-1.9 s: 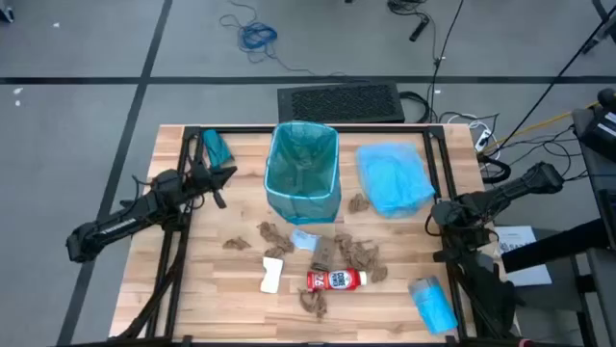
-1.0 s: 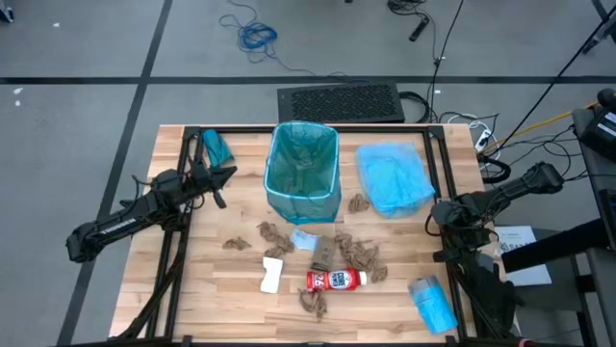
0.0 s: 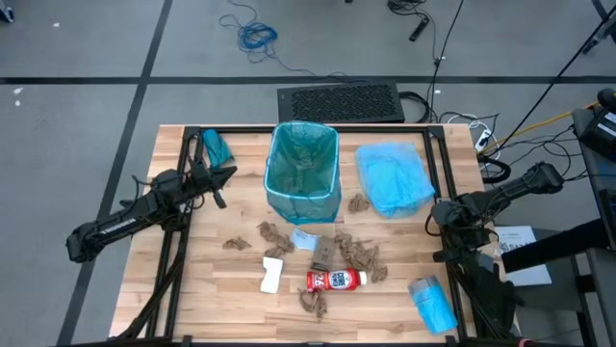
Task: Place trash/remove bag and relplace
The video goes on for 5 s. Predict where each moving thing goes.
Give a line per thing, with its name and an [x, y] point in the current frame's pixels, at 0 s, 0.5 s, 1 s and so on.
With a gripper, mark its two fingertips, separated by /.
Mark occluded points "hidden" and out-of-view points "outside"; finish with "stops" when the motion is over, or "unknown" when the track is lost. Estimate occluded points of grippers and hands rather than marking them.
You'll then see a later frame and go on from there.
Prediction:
robot's right gripper: [479, 281]/[479, 281] [479, 281]/[479, 281] [468, 284]/[468, 284] [464, 285]/[464, 285] [464, 285]/[464, 285] [466, 284]/[466, 284] [465, 284]/[465, 284] [466, 284]/[466, 284] [465, 284]/[465, 284] [472, 281]/[472, 281] [405, 222]/[405, 222]

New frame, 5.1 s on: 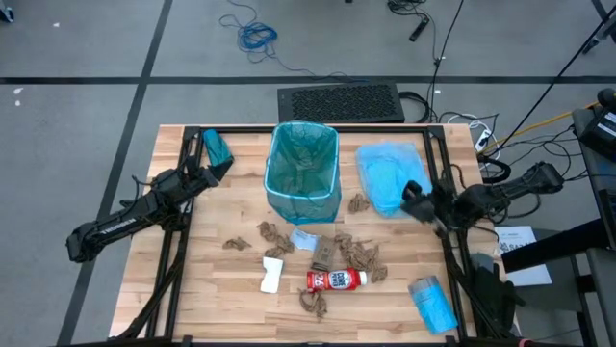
robot's left gripper: [235, 163]/[235, 163] [235, 163]/[235, 163] [235, 163]/[235, 163] [231, 158]/[231, 158] [240, 148]/[240, 148] [230, 144]/[230, 144] [223, 136]/[223, 136] [208, 122]/[208, 122] [204, 115]/[204, 115] stops
robot's right gripper: [397, 200]/[397, 200] [394, 180]/[394, 180] [400, 174]/[400, 174] [402, 166]/[402, 166] [419, 144]/[419, 144] [421, 141]/[421, 141] [421, 136]/[421, 136] [420, 137]/[420, 137] [419, 138]/[419, 138] [407, 142]/[407, 142] [407, 142]/[407, 142]

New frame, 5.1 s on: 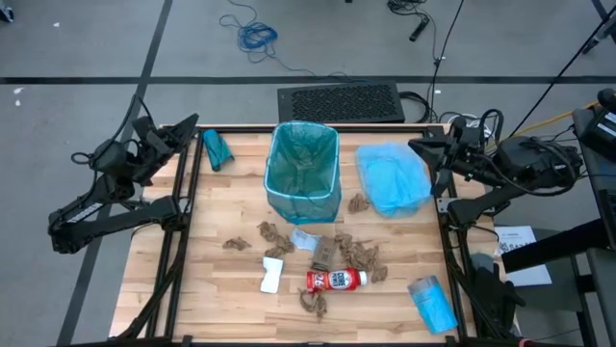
robot's left gripper: [205, 116]/[205, 116] [205, 116]/[205, 116] [205, 116]/[205, 116] [205, 116]/[205, 116] [207, 119]/[207, 119] [234, 132]/[234, 132] [241, 130]/[241, 130] [245, 148]/[245, 148] [246, 157]/[246, 158] stops
robot's right gripper: [407, 143]/[407, 143] [406, 144]/[406, 144] [406, 148]/[406, 148] [416, 129]/[416, 129] [413, 135]/[413, 135] [421, 130]/[421, 130] [406, 166]/[406, 166] [373, 193]/[373, 193] [352, 192]/[354, 191] [355, 197]/[357, 195] [354, 206]/[361, 201]

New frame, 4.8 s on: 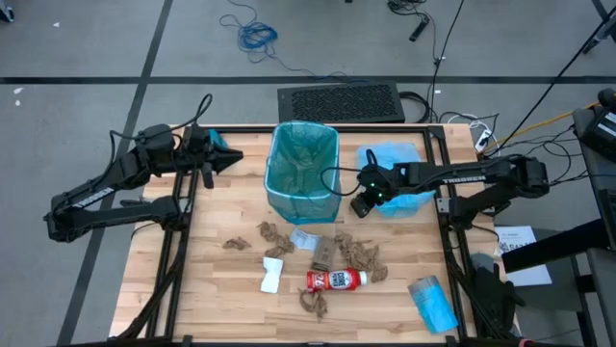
bin lined with teal bag: [302, 172] [284, 170] [280, 169] [280, 169] [280, 169] [280, 169] [280, 169] [280, 169] [280, 169] [294, 173] [301, 173]
crumpled brown paper: [359, 203] hidden [355, 200] [346, 165] [322, 145] [298, 149] [285, 167] [281, 172] [281, 172] [290, 175] [296, 177]
robot's left gripper: [246, 155]/[246, 157] [246, 155]/[246, 157] [246, 155]/[246, 157] [246, 155]/[246, 157] [250, 158]/[251, 160] [250, 159]/[251, 161] [250, 159]/[251, 161] [241, 156]/[242, 158] [238, 171]/[239, 173] [263, 181]/[264, 183] [277, 180]/[277, 182]
robot's right gripper: [355, 204]/[360, 200] [355, 205]/[360, 201] [354, 198]/[354, 198] [352, 170]/[352, 170] [328, 143]/[328, 143] [302, 151]/[302, 150] [297, 155]/[301, 149] [309, 155]/[313, 149] [312, 151]/[316, 145] [315, 153]/[319, 148] [318, 165]/[321, 159]

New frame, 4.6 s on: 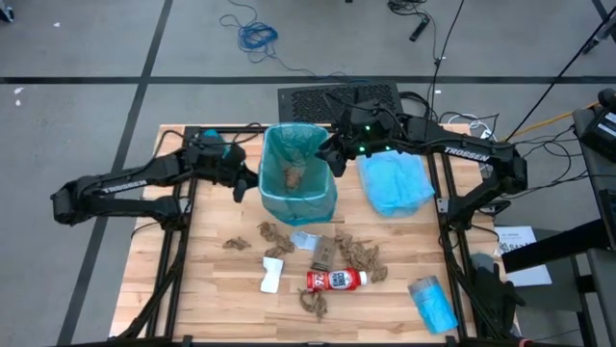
bin lined with teal bag: [297, 173] [301, 173] [305, 173] [307, 172] [304, 165] [301, 152] [301, 148] stops
crumpled brown paper: [293, 176] [297, 177] [301, 179] [303, 179] [300, 171] [298, 160] [297, 157] stops
robot's left gripper: [267, 182]/[267, 184] [276, 181]/[277, 183] [264, 169]/[264, 171] [249, 160]/[247, 162] [257, 175]/[255, 178] [259, 181]/[257, 183] [258, 185]/[257, 188] [251, 202]/[251, 205] [239, 222]/[241, 224] [236, 229]/[240, 235] [236, 239]/[241, 248]
robot's right gripper: [316, 154]/[319, 148] [319, 174]/[322, 168] [326, 218]/[328, 210] [313, 241]/[316, 233] [309, 214]/[313, 207] [315, 192]/[321, 187] [311, 196]/[316, 190] [333, 183]/[338, 177] [361, 156]/[367, 151] [364, 159]/[369, 153] [365, 160]/[370, 154]

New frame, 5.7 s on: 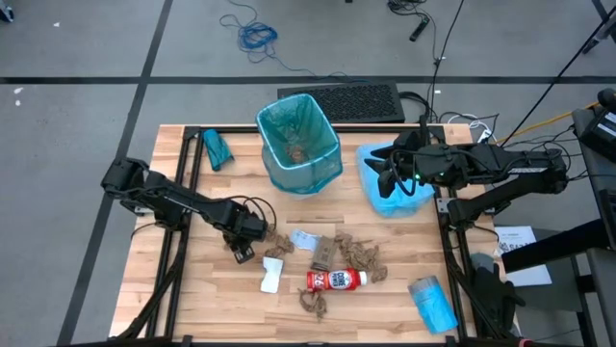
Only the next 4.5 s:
crumpled brown paper: [236, 244] [243, 240] [263, 200] [277, 145] [297, 125] [298, 138] [300, 154] stops
robot's left gripper: [237, 240]/[239, 245] [249, 242]/[249, 242] [266, 197]/[266, 197] [283, 138]/[283, 138] [298, 123]/[300, 125] [297, 121]/[300, 124] [297, 122]/[301, 125] [295, 155]/[298, 159] [290, 164]/[292, 169] [290, 166]/[292, 171]
robot's right gripper: [365, 159]/[370, 153] [365, 159]/[370, 153] [365, 159]/[370, 153] [364, 158]/[369, 152] [363, 157]/[369, 151] [363, 157]/[369, 151] [363, 157]/[369, 151] [353, 190]/[357, 183] [352, 221]/[355, 214] [351, 241]/[354, 236]

